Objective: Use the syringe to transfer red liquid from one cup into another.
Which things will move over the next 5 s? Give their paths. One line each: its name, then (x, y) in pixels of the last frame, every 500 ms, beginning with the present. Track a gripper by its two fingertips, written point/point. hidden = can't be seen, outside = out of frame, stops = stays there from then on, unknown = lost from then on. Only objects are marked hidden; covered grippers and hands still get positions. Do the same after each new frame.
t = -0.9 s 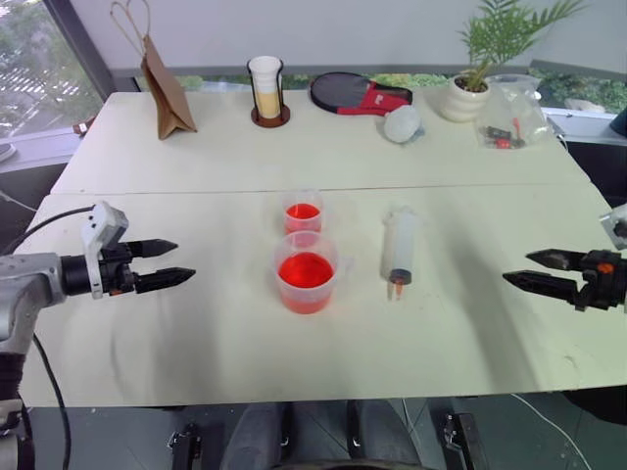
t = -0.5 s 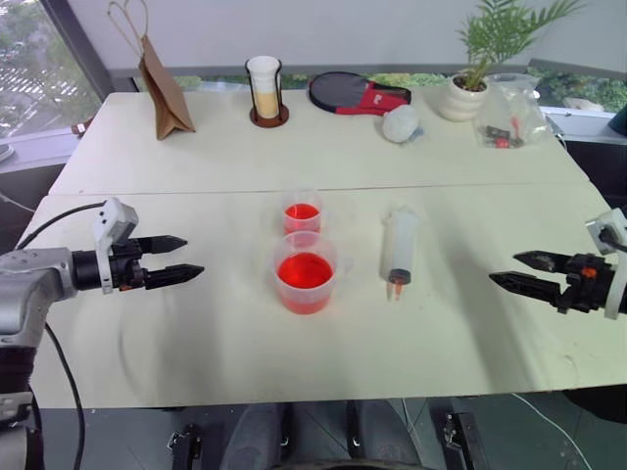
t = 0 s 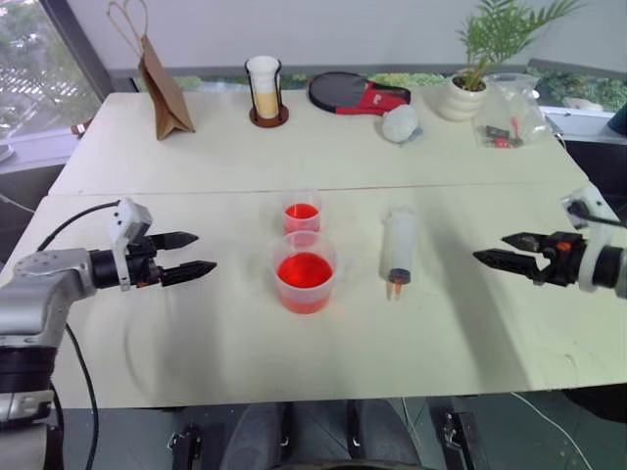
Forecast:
clear plastic syringe: (401, 249) (405, 248) (408, 247) (407, 103) (348, 88) (312, 173) (303, 205) (308, 208) (311, 207) stops
left gripper: (199, 238)/(218, 264) (223, 193)/(240, 228) (235, 189)/(253, 226) (222, 166)/(243, 202) (229, 136)/(248, 174) (271, 90)/(280, 144) (302, 94)/(308, 151) (310, 129)/(311, 148) (303, 118)/(306, 161) (326, 148)/(324, 160) (325, 151)/(324, 158)
right gripper: (501, 239)/(472, 254) (421, 215)/(411, 225) (398, 225)/(390, 236) (400, 90)/(386, 100) (353, 69)/(334, 77) (314, 156)/(297, 174) (304, 192)/(288, 212) (309, 197)/(293, 215) (312, 193)/(295, 212) (319, 200)/(303, 217) (312, 201)/(297, 220)

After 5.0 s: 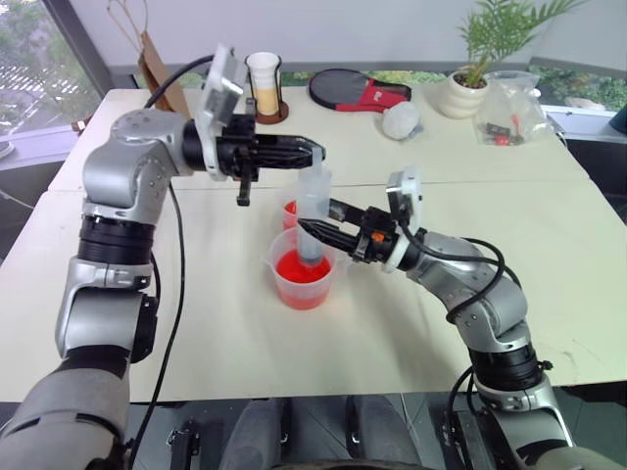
clear plastic syringe: (313, 211) (312, 203) (311, 190) (336, 114) (315, 123) (301, 130) (304, 133) (297, 140) (295, 138) (296, 133) (296, 128)
left gripper: (325, 151)/(324, 158) (324, 136)/(323, 144) (285, 128)/(291, 168) (244, 140)/(257, 172) (257, 69)/(273, 106) (275, 22)/(294, 65) (304, 47)/(308, 63) (299, 65)/(299, 75) (292, 61)/(295, 76) (288, 53)/(295, 72) (283, 45)/(294, 69)
right gripper: (312, 201)/(297, 220) (312, 201)/(295, 220) (311, 191)/(294, 209) (332, 123)/(313, 137) (314, 123)/(298, 138) (302, 124)/(286, 141) (305, 130)/(290, 147) (299, 138)/(283, 155) (297, 133)/(281, 150) (297, 125)/(281, 142) (298, 117)/(281, 133)

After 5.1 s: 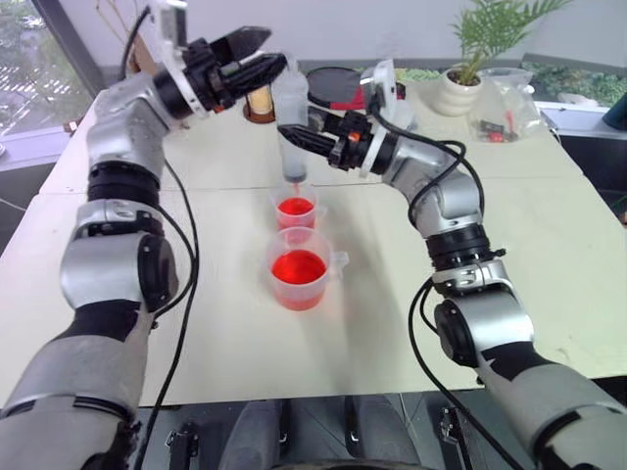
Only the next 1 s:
clear plastic syringe: (292, 123) (321, 88) (422, 216)
left gripper: (271, 32)/(287, 60) (218, 148)/(230, 169) (261, 193)/(266, 229)
right gripper: (294, 111)/(277, 128) (326, 65)/(309, 74) (420, 197)/(409, 204)

